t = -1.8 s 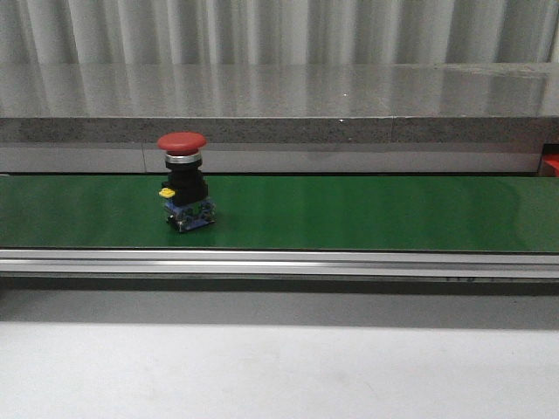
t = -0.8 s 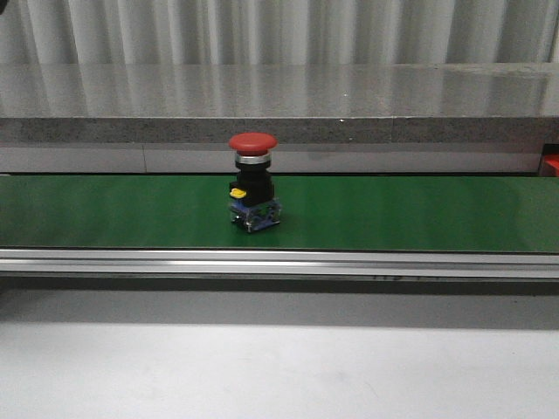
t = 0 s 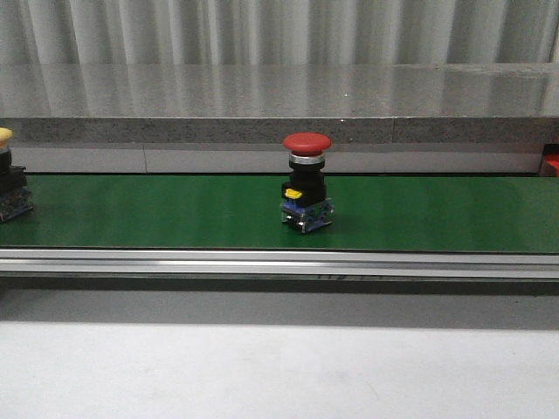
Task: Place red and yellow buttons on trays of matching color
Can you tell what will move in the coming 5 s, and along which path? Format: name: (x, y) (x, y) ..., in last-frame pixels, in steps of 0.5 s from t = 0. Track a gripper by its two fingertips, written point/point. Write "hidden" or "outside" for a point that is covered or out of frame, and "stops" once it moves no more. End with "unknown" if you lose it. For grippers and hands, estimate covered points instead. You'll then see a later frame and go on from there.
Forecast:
red mushroom push button: (307, 182) (339, 183) (372, 183) (415, 169) (487, 96) hidden hidden hidden hidden hidden hidden
yellow mushroom push button: (3, 175) (27, 175) (55, 175) (88, 175) (119, 175) (151, 175) (184, 175) (217, 175) (250, 175) (284, 176) (315, 176)
robot's right gripper: outside outside (474, 54)/(534, 56) (400, 152)/(451, 149) (426, 121)/(454, 121) outside outside outside outside outside outside

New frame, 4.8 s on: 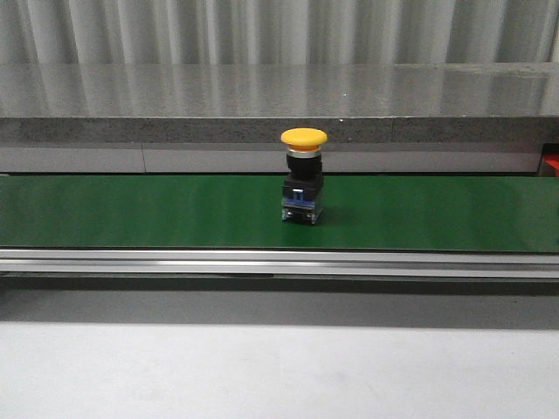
yellow mushroom push button: (303, 176) (332, 176) (365, 176) (401, 176) (435, 177) (486, 148) hidden hidden hidden hidden hidden
robot's right gripper: outside outside outside (467, 141)/(515, 141) (414, 160)/(456, 154) (466, 127)/(495, 128) outside outside outside outside outside

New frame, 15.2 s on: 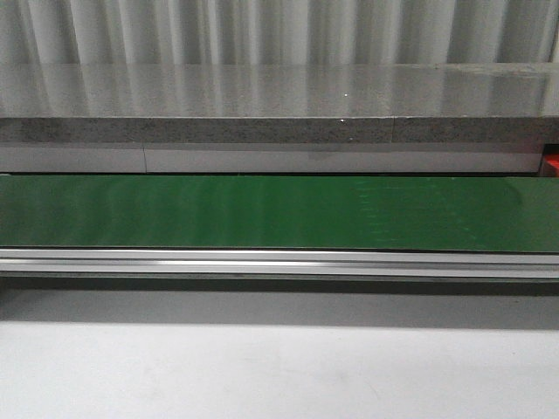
red mushroom push button: hidden (1, 176) (13, 175) (40, 175) (72, 175) (103, 175) (136, 175) (168, 175) (201, 175) (233, 176) (264, 176)
yellow mushroom push button: hidden hidden hidden hidden hidden hidden hidden hidden hidden (1, 180) (12, 174)

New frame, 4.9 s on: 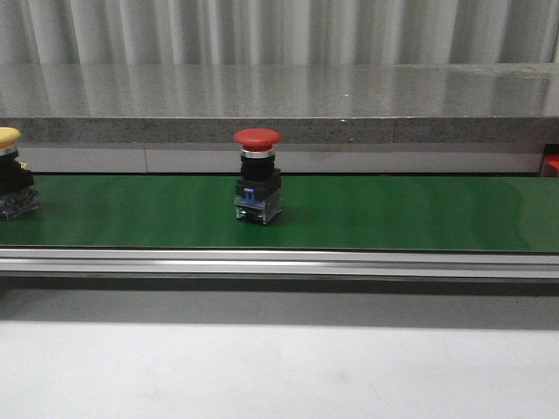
red mushroom push button: (258, 176) (287, 176) (318, 176) (355, 176) (386, 176) (509, 53) hidden hidden hidden hidden hidden
yellow mushroom push button: (7, 174) (31, 174) (59, 174) (93, 174) (126, 174) (159, 174) (190, 174) (221, 174) (250, 175) (280, 175) (312, 175)
robot's right gripper: outside outside outside (428, 123)/(484, 119) (369, 157)/(408, 152) (469, 37)/(499, 40) outside outside outside outside outside

